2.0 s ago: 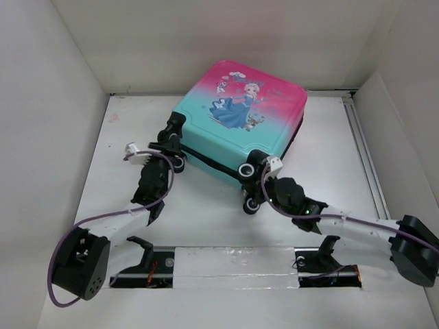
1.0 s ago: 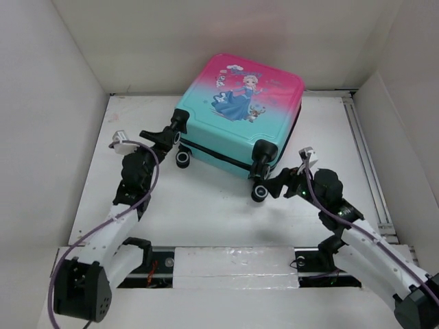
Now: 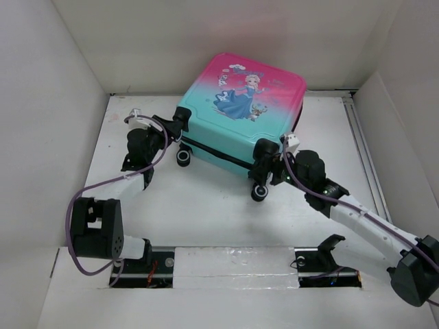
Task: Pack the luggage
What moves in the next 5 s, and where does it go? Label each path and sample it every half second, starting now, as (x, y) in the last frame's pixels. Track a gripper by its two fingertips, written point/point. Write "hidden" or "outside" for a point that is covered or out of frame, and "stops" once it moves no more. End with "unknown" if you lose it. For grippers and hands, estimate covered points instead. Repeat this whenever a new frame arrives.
pink and teal suitcase: (240, 119) (244, 119) (245, 119) (245, 119) (245, 119) (244, 118) (244, 117) (244, 117) (243, 116) (248, 115) (248, 116)
robot's left gripper: (173, 131)/(182, 123) (179, 148)/(189, 143) (197, 160)/(198, 160) (174, 156)/(191, 147) (176, 137)/(196, 131) (190, 135)/(199, 133) (194, 145)/(202, 143) (195, 146)/(202, 144) (196, 147)/(203, 144) (208, 148)/(215, 146) (205, 149)/(213, 146)
robot's right gripper: (249, 171)/(263, 166) (275, 156)/(287, 154) (295, 147)/(298, 145) (238, 197)/(246, 191) (236, 198)/(248, 191) (252, 180)/(266, 175) (278, 168)/(289, 167) (275, 164)/(285, 164) (276, 162)/(276, 162) (245, 178)/(245, 178) (277, 158)/(286, 159)

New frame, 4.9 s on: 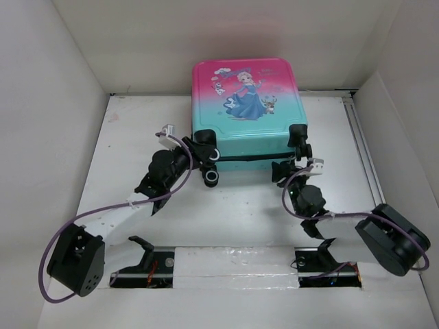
pink and teal suitcase: (248, 116) (247, 117) (245, 117) (243, 116) (244, 116) (246, 117) (252, 116) (263, 112) stops
robot's left gripper: (206, 149)/(213, 146) (201, 150)/(209, 147) (200, 149)/(208, 147) (199, 150)/(207, 147) (201, 150)/(208, 148) (208, 151)/(215, 148) (208, 151)/(215, 148) (232, 145)/(245, 143) (200, 141)/(214, 139) (212, 172)/(225, 172) (227, 168)/(235, 169)
robot's right gripper: (273, 161)/(282, 162) (282, 160)/(290, 162) (277, 160)/(281, 160) (281, 160)/(281, 160) (255, 170)/(256, 170) (207, 175)/(207, 175) (190, 186)/(196, 183) (234, 185)/(245, 179) (243, 155)/(263, 150) (228, 159)/(247, 152) (227, 160)/(241, 154)

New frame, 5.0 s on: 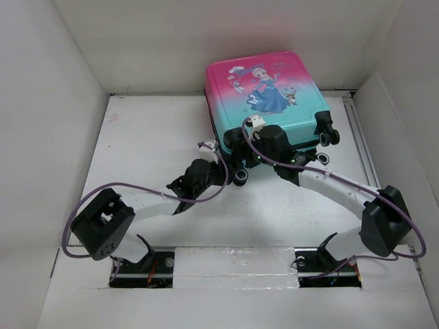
robot's left gripper: (227, 168)/(235, 169) (225, 158)/(234, 159) (231, 156)/(234, 157) (227, 154)/(228, 155) (224, 153)/(226, 153) (224, 152)/(226, 153) (225, 153)/(226, 153) (223, 153)/(224, 153) (203, 151)/(205, 151) (235, 170)/(244, 174) (228, 163)/(241, 166)
robot's right gripper: (227, 160)/(241, 154) (228, 160)/(242, 153) (229, 160)/(243, 154) (235, 163)/(235, 162) (225, 157)/(244, 150) (226, 144)/(248, 137) (223, 145)/(241, 139) (227, 141)/(239, 139) (235, 148)/(247, 144) stops

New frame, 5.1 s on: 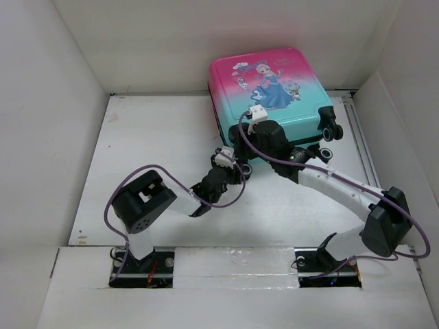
pink and teal suitcase: (270, 109) (269, 109) (268, 110) (267, 112) (264, 115) (263, 116) (262, 117) stops
robot's left gripper: (229, 161)/(241, 164) (233, 156)/(234, 157) (211, 142)/(212, 142) (232, 169)/(241, 172) (234, 170)/(243, 172) (229, 168)/(231, 168) (223, 169)/(225, 169) (220, 165)/(223, 166) (234, 171)/(247, 176) (236, 168)/(237, 168) (229, 168)/(230, 169)
robot's right gripper: (234, 147)/(245, 143) (233, 146)/(245, 143) (236, 150)/(246, 146) (238, 155)/(248, 151) (236, 161)/(247, 155) (236, 163)/(247, 158) stops

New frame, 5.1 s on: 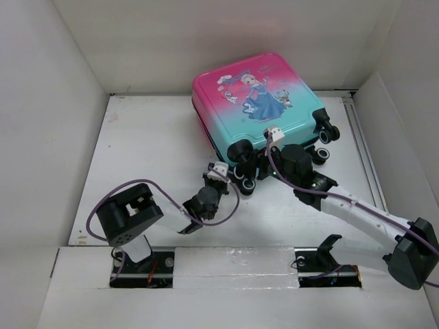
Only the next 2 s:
pink and teal suitcase: (259, 118) (254, 120) (251, 122) (237, 133) (235, 136)
robot's left gripper: (222, 167)/(224, 167) (208, 156)/(209, 156) (161, 140)/(182, 127) (149, 150)/(166, 137) (161, 148)/(179, 143)
robot's right gripper: (238, 167)/(247, 162) (235, 171)/(243, 165) (224, 172)/(233, 165) (188, 198)/(203, 183) (237, 179)/(255, 163)

